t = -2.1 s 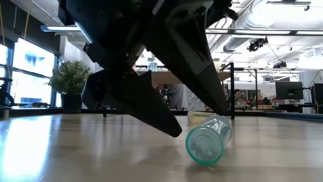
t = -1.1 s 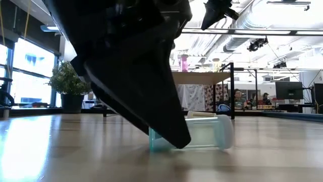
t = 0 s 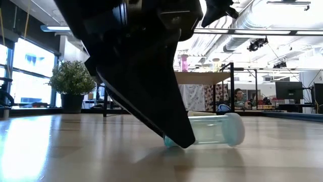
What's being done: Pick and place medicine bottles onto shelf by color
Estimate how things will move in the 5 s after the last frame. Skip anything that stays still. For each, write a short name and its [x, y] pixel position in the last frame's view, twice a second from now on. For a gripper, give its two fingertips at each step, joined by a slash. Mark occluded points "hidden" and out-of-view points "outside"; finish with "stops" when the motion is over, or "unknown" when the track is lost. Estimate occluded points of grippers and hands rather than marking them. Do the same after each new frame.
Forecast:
teal medicine bottle: [204, 130] [209, 72] [185, 38] [151, 28] [142, 14] [136, 6] [137, 2] stops
robot's left gripper: [174, 157]/[178, 161] [189, 100]/[195, 96] [176, 55]/[181, 49] [148, 39]/[152, 35] [140, 25]/[142, 20] [137, 16]/[137, 10] [138, 10]/[138, 4] [138, 10]/[138, 3] stops
robot's right gripper: [202, 28]/[202, 28] [202, 10]/[204, 13] outside/[202, 2] outside outside outside outside outside/[142, 3] outside/[137, 3] outside/[136, 1] outside/[136, 1]

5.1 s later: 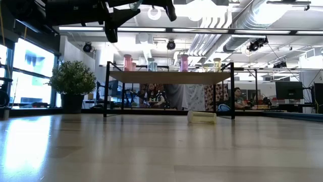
teal medicine bottle: [139, 1] [146, 9] [155, 16] [152, 33] [148, 54] [150, 62] stops
robot's left gripper: [140, 10]/[139, 2] [141, 22]/[140, 5] [139, 22]/[138, 8] [127, 13]/outside [126, 18]/[127, 6] [126, 19]/[127, 7] [126, 19]/[127, 7] [126, 19]/[127, 7] [126, 19]/[127, 7] [126, 25]/[128, 14] [126, 27]/[128, 16]
robot's right gripper: outside/[137, 1] [139, 5]/[142, 11] [150, 14]/[153, 18] [147, 27]/[151, 30] [144, 49]/[147, 51] [146, 59]/[149, 60] [145, 61]/[148, 62] [144, 61]/[150, 63] [144, 48]/[150, 51] [157, 36]/[162, 41] [186, 40]/[189, 43]

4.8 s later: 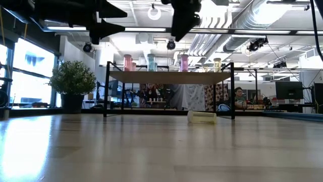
yellow medicine bottle: [202, 117] [202, 117] [202, 117] [202, 117] [202, 117] [202, 117] [202, 117] [202, 117] [199, 115] [191, 101] [175, 57]
robot's left gripper: [126, 27]/[128, 16] [126, 27]/[128, 16] [126, 28]/[128, 16] [126, 28]/[128, 16] [125, 35]/[127, 24] stops
robot's right gripper: [172, 37]/[176, 42] [212, 56]/[213, 56] [217, 55]/[218, 60] [201, 56]/[201, 63] [192, 84]/[193, 87] [189, 107]/[191, 108] [189, 117]/[191, 118] [192, 122]/[193, 123] [189, 119]/[191, 120] [184, 110]/[186, 112] [162, 56]/[166, 62]

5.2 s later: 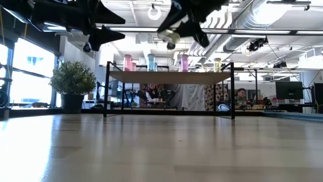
yellow medicine bottle: [169, 35] [156, 3] hidden hidden hidden hidden hidden hidden [153, 0] [163, 0] [163, 0]
robot's left gripper: [125, 35]/[126, 24] [126, 23]/[121, 5] outside outside outside outside outside outside outside outside outside
robot's right gripper: [159, 37]/[163, 43] outside/[153, 7] outside outside outside outside outside outside outside outside outside

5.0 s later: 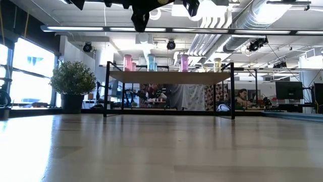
yellow medicine bottle: [163, 0] [163, 0] [163, 1] [177, 0] [209, 0] [227, 27] [226, 47] [219, 56] [217, 62] stops
robot's left gripper: outside [175, 1]/outside [173, 3]/outside [158, 11]/outside outside outside outside outside outside stops
robot's right gripper: outside outside outside outside outside [221, 22]/[226, 24] [219, 46]/[223, 47] [212, 53]/[216, 54] [210, 61]/[214, 62] [210, 64]/[215, 64] [208, 65]/[216, 65]

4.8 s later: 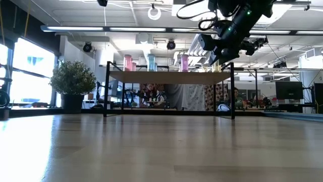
robot's left gripper: outside outside outside outside outside outside outside [129, 4]/outside [127, 8]/outside stops
robot's right gripper: [209, 64]/[215, 65] [207, 65]/[216, 66] [208, 64]/[217, 65] [211, 64]/[220, 65] [210, 62]/[219, 64] [207, 30]/[215, 33] [216, 24]/[222, 26] [226, 35]/[226, 35] [229, 51]/[229, 51] [225, 59]/[225, 59] [222, 63]/[222, 63]

